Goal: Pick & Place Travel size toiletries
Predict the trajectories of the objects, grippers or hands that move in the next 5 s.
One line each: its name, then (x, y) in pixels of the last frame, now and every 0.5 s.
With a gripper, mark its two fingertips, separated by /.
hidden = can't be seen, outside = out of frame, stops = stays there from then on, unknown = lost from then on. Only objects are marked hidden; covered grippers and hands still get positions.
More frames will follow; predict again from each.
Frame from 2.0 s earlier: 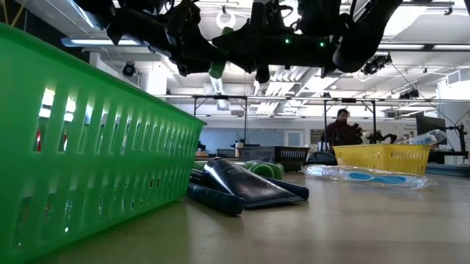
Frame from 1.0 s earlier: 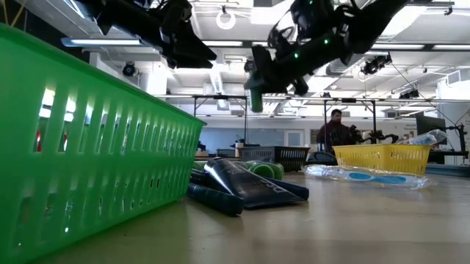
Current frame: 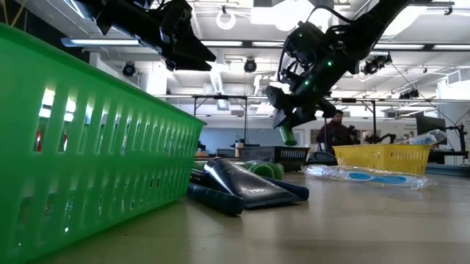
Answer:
robot's left gripper: (211, 69)/(215, 61) (211, 70)/(215, 61) (210, 70)/(215, 61) (209, 72)/(214, 63) (210, 75)/(211, 72) (188, 64)/(188, 63) (161, 62)/(161, 62) (159, 62)/(159, 62) (159, 63)/(159, 63) (159, 68)/(159, 68) (158, 69)/(158, 69)
robot's right gripper: (275, 126)/(285, 128) (270, 119)/(282, 121) (264, 78)/(267, 80) (255, 58)/(255, 59) (254, 57)/(255, 58) (254, 57)/(254, 58) (256, 63)/(257, 64) (266, 60)/(266, 60) (319, 91)/(319, 91) (331, 101)/(337, 104) (338, 116)/(350, 123)

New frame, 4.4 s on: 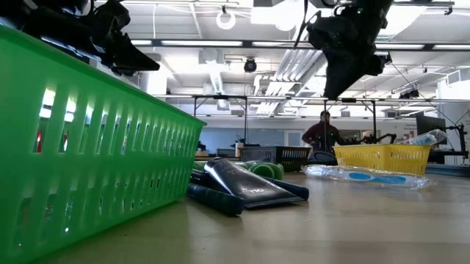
blue toothbrush in clear wrapper: (366, 176) (366, 176) (366, 176) (368, 176) (370, 175) (363, 160) (346, 105) (366, 104) (378, 116) (386, 125) (398, 137)
robot's right gripper: (329, 98)/(333, 100) (337, 113)/(350, 120) (339, 135)/(348, 141) (344, 179)/(353, 180) (346, 181)/(352, 181) (340, 161)/(341, 161) (331, 94)/(332, 94) (358, 107)/(359, 107) (372, 115)/(373, 115) (379, 128)/(379, 127) (382, 131)/(382, 128)

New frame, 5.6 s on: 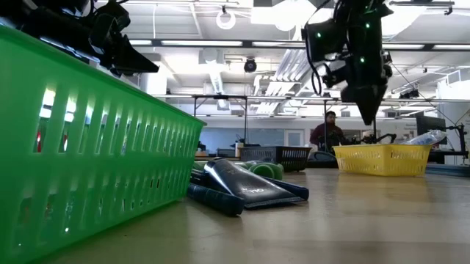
robot's left gripper: (158, 69)/(158, 69) (158, 70)/(158, 70) (155, 75)/(155, 75) (155, 75)/(155, 75) (155, 75)/(155, 75) (155, 75)/(155, 75) (155, 76)/(155, 76) (151, 84)/(151, 84) (151, 83)/(151, 83) (151, 81)/(151, 81) (160, 89)/(160, 89)
robot's right gripper: (372, 121)/(374, 118) (327, 99)/(327, 98) (298, 77)/(298, 77) (282, 90)/(282, 90) (284, 97)/(284, 97) (290, 83)/(290, 83) (297, 97)/(297, 97) (303, 89)/(303, 89) (312, 78)/(312, 78) (313, 80)/(313, 80) (315, 81)/(315, 81)

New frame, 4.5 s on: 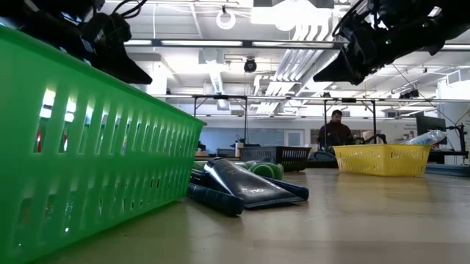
robot's left gripper: (151, 81)/(151, 81) (160, 89)/(160, 89) (162, 81)/(162, 81) (169, 72)/(169, 72) (169, 88)/(169, 88) (165, 90)/(165, 90) (163, 93)/(160, 93) (163, 94)/(157, 92) (163, 117)/(153, 117) (155, 157)/(141, 161) (154, 171)/(138, 176)

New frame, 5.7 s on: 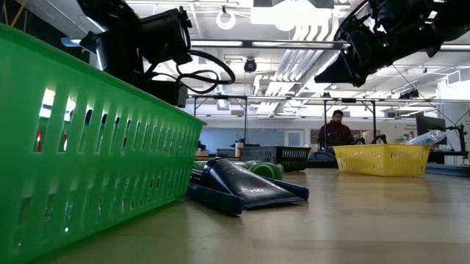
dark toiletry tube: hidden hidden hidden hidden hidden hidden (108, 68) (68, 63) hidden hidden hidden
robot's left gripper: (152, 172)/(137, 177) (149, 173)/(139, 176) (149, 173)/(140, 176) (149, 165)/(140, 167) (150, 118)/(143, 118) (127, 88)/(123, 82) (85, 72)/(74, 60) outside outside outside outside

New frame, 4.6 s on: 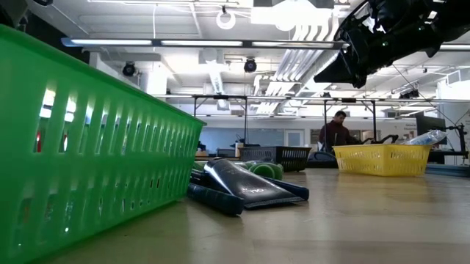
robot's left gripper: outside (2, 106)/outside (52, 113)/(38, 104) (89, 115)/(87, 112) (195, 90)/(195, 89) (223, 74)/(223, 74) (203, 73)/(203, 73) (168, 71)/(168, 71) (147, 67)/(147, 67) stops
robot's right gripper: (314, 81)/(314, 81) (314, 81)/(314, 81) (314, 81)/(314, 81) (314, 81)/(314, 81) (313, 77)/(313, 77) (311, 72)/(311, 72) (311, 71)/(311, 71) (305, 53)/(305, 53) (280, 48)/(280, 48) (260, 73)/(260, 73) (265, 87)/(265, 87)

